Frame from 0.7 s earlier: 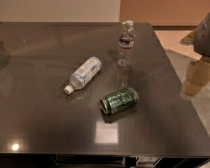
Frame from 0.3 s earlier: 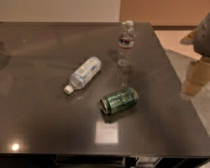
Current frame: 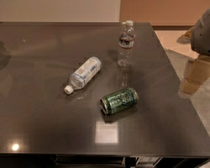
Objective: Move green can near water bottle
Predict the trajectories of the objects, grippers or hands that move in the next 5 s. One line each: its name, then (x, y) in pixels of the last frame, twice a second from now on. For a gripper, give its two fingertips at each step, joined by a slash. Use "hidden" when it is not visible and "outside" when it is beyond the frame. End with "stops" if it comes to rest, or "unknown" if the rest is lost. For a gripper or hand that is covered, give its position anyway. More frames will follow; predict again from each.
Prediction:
green can: (119, 101) (119, 101) (119, 101) (119, 101) (119, 101) (119, 101) (119, 100) (122, 95) (127, 85) (131, 76) (132, 72)
robot gripper: (178, 41)/(183, 97) (161, 45)/(169, 97) (148, 51)/(158, 100) (134, 59)/(149, 106) (123, 68)/(141, 113) (118, 77)/(135, 115) (118, 89)/(128, 109) (123, 84)/(130, 103) (129, 75)/(134, 93) (134, 68)/(137, 85) (136, 64)/(138, 80)

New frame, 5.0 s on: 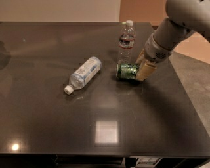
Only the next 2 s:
green can: (132, 72) (133, 69) (134, 67) stops
robot gripper: (136, 64)/(138, 80) (137, 62)/(138, 77) (137, 60)/(139, 75) (138, 58)/(139, 77) (138, 54)/(140, 81)

